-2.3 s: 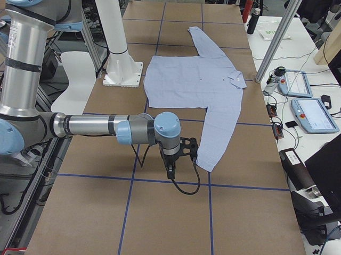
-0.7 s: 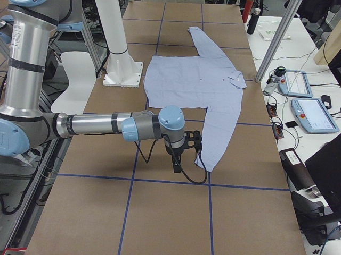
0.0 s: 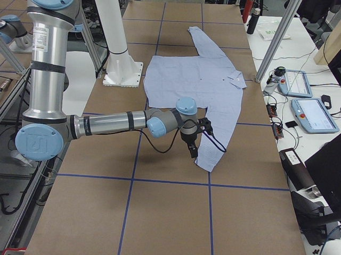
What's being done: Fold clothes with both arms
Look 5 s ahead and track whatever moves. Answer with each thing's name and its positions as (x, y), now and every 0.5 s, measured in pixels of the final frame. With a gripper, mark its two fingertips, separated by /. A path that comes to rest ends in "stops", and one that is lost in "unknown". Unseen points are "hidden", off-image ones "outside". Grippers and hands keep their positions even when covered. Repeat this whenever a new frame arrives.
robot's right gripper: (188, 141)/(193, 155) (192, 155)/(199, 168) (195, 154)/(203, 167) (195, 156)/(202, 168) (198, 156)/(205, 167) (198, 158)/(204, 169) (197, 159)/(203, 170) (196, 158)/(202, 169) (197, 159)/(201, 170) (198, 159)/(202, 168) (200, 164)/(200, 164)

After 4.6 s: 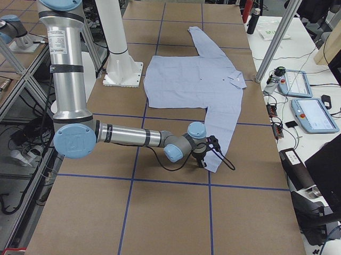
light blue long-sleeved shirt: (201, 87) (201, 87) (201, 86) (199, 84) (198, 82) (197, 81) stops
robot's right gripper: (198, 161)/(201, 167) (201, 164)/(201, 164) (207, 151)/(207, 151) (217, 112)/(217, 112) (218, 80)/(218, 80) (218, 61)/(218, 61) (213, 56)/(213, 56) (210, 52)/(211, 56) (212, 54)/(214, 60) (215, 64)/(216, 72) (211, 71)/(211, 79)

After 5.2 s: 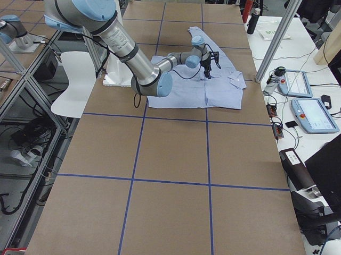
robot's right gripper: (210, 71)/(210, 79) (210, 70)/(209, 77) (211, 63)/(210, 69) (210, 51)/(209, 56) (211, 50)/(210, 56) (216, 63)/(215, 69) (215, 70)/(215, 76) (211, 72)/(211, 77) (209, 71)/(209, 75) (210, 69)/(210, 69) (208, 65)/(208, 66)

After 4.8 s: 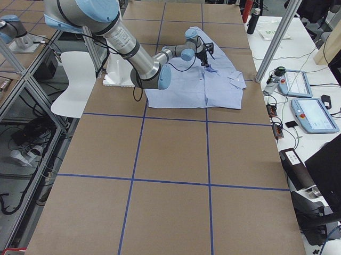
robot's left gripper: outside outside outside outside outside outside (199, 1)/(197, 6) (197, 12)/(196, 16) (194, 20)/(194, 24) (192, 23)/(192, 26) (191, 25)/(191, 28)
robot's right gripper: (208, 67)/(208, 67) (208, 62)/(208, 64) (208, 60)/(208, 63) (210, 57)/(210, 61) (214, 55)/(214, 63) (213, 69)/(216, 78) (205, 99)/(212, 111) (194, 123)/(201, 137) (191, 125)/(199, 140) stops

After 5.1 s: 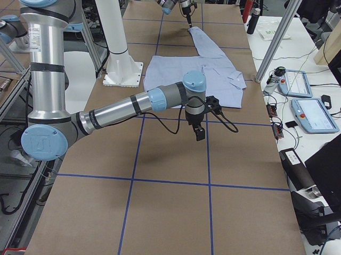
robot's left gripper: (191, 26)/(191, 28) (189, 28)/(190, 30) (190, 29)/(190, 31) (189, 29)/(189, 31) (189, 30)/(189, 30) (189, 30)/(189, 30) (196, 31)/(196, 31) (204, 35)/(204, 35) (206, 45)/(206, 45) (211, 51)/(211, 51) (210, 59)/(210, 59)

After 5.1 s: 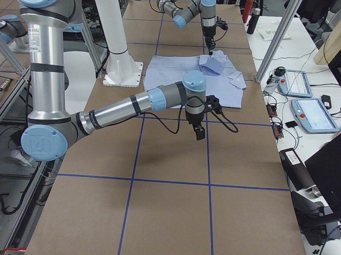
robot's left gripper: (209, 60)/(210, 60) (207, 67)/(210, 70) (203, 66)/(208, 70) (192, 51)/(193, 55) (180, 38)/(179, 42) (172, 37)/(171, 40) (166, 46)/(166, 50) (163, 53)/(163, 57) (161, 55)/(161, 58) (159, 56)/(159, 59) (158, 56)/(158, 59)
robot's right gripper: (191, 124)/(199, 139) (191, 124)/(199, 139) (194, 121)/(199, 136) (193, 106)/(196, 121) (179, 90)/(178, 103) (167, 89)/(165, 100) stops

